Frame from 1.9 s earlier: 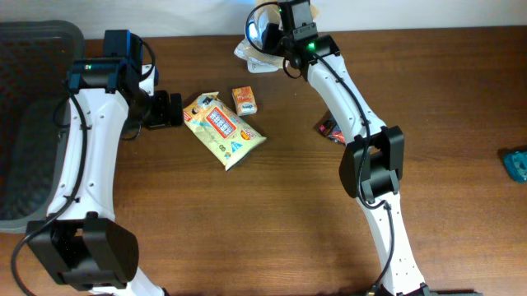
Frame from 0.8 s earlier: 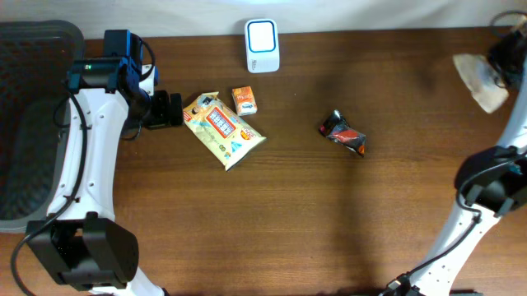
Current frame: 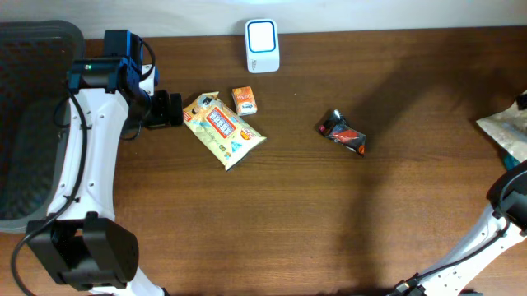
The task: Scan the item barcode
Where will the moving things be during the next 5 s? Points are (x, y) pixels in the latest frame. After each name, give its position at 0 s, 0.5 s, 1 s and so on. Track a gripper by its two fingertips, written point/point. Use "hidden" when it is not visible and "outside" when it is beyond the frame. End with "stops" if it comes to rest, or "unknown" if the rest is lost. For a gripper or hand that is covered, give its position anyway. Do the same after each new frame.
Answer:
black and red packet: (343, 133) (343, 133) (343, 133) (341, 134) (336, 135) (330, 137) (327, 136) (326, 133) (325, 129) (306, 89) (285, 47)
robot's right gripper: (525, 109)/outside (454, 69)/(479, 96) (339, 120)/(370, 109) (336, 149)/(363, 133) (310, 149)/(333, 144) (316, 142)/(337, 142) (319, 143)/(332, 144) (315, 118)/(328, 118) (315, 136)/(332, 137) (316, 126)/(326, 126) (279, 62)/(288, 62)

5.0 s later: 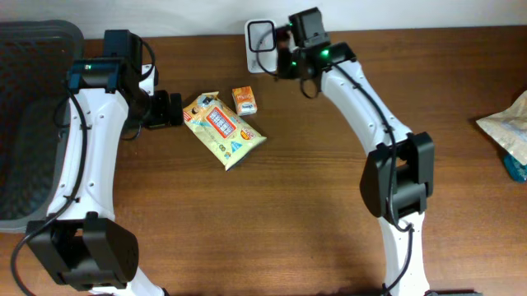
beige pouch: (511, 127) (511, 127) (511, 127) (511, 127) (511, 127) (508, 122) (505, 116) stops
black and red packet: (285, 47) (265, 25) (268, 29) hidden (525, 125) hidden hidden hidden (509, 144) stops
robot's right gripper: (279, 62)/(288, 62) (259, 42)/(268, 42) (279, 44)/(289, 45) (461, 63)/(471, 70) outside (516, 130)/outside (518, 86)/outside (329, 58)/(354, 59) (246, 75)/(266, 73) (246, 95)/(258, 96) (247, 104)/(254, 104)

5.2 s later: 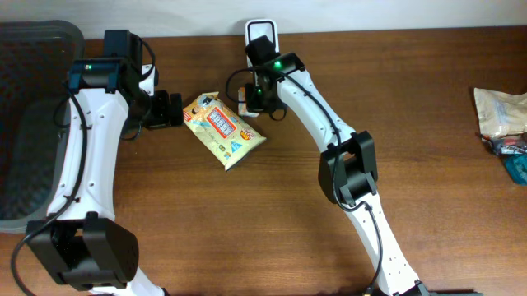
small orange pack: (249, 102) (247, 100) (247, 101) (247, 102) hidden hidden hidden hidden (294, 143) stops
robot's right gripper: (260, 111)/(260, 111) (301, 115)/(309, 114) (241, 93)/(262, 88) (239, 99)/(252, 95) (235, 106)/(251, 99) (243, 106)/(248, 104) (266, 106)/(266, 106) (282, 139)/(282, 139) (323, 138)/(337, 139) (291, 136)/(308, 133) (296, 150)/(304, 148)

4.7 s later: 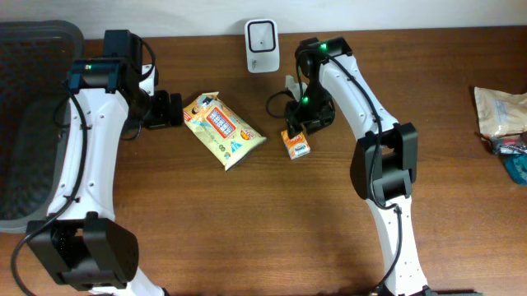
small orange pack: (296, 142) (296, 145) (285, 113) (286, 108) (287, 103) hidden hidden hidden hidden (516, 148) (476, 166)
robot's right gripper: (290, 137)/(307, 134) (298, 149)/(299, 149) (286, 118)/(286, 118) (280, 100)/(280, 100) (297, 102)/(297, 102) (279, 24)/(280, 24) (274, 29)/(275, 29) (334, 39)/(334, 39) (520, 101)/(521, 102) outside (496, 96)/(521, 121)

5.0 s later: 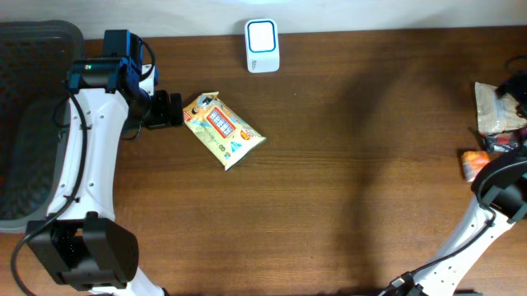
small orange pack: (476, 166) (476, 166) (471, 168) (472, 169) (476, 166) (480, 164) hidden (483, 159) stops
robot's right gripper: (496, 96)/(521, 121) (411, 102)/(424, 108) (413, 105)/(431, 112) (427, 157)/(443, 169) (457, 174)/(461, 178) (483, 160)/(489, 166) (465, 164)/(469, 169) (481, 170)/(488, 176) (456, 97)/(477, 113) (282, 100)/(311, 93) (226, 128)/(249, 113)

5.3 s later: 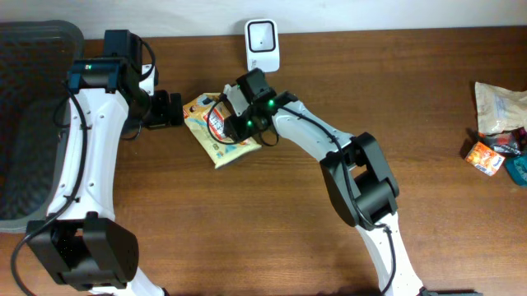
yellow printed bag: (220, 129) (242, 135) (267, 146) (268, 146) (270, 148) (270, 148) (277, 152) (283, 156) stops
robot's left gripper: (138, 128)/(180, 120) (138, 128)/(180, 120) (138, 128)/(180, 120) (138, 128)/(180, 120) (138, 128)/(180, 120) (138, 128)/(180, 120) (138, 128)/(180, 120) (138, 128)/(180, 120) (138, 128)/(180, 120) (138, 128)/(180, 120) (233, 141)/(248, 139)
robot's right gripper: (227, 133)/(238, 127) (271, 145)/(271, 145) (271, 144)/(290, 142) (260, 174)/(262, 174) (323, 160)/(327, 160) (264, 159)/(266, 159) (301, 168)/(301, 168) (290, 141)/(290, 141) (281, 160)/(281, 160) (286, 121)/(326, 118) (322, 117)/(324, 117)

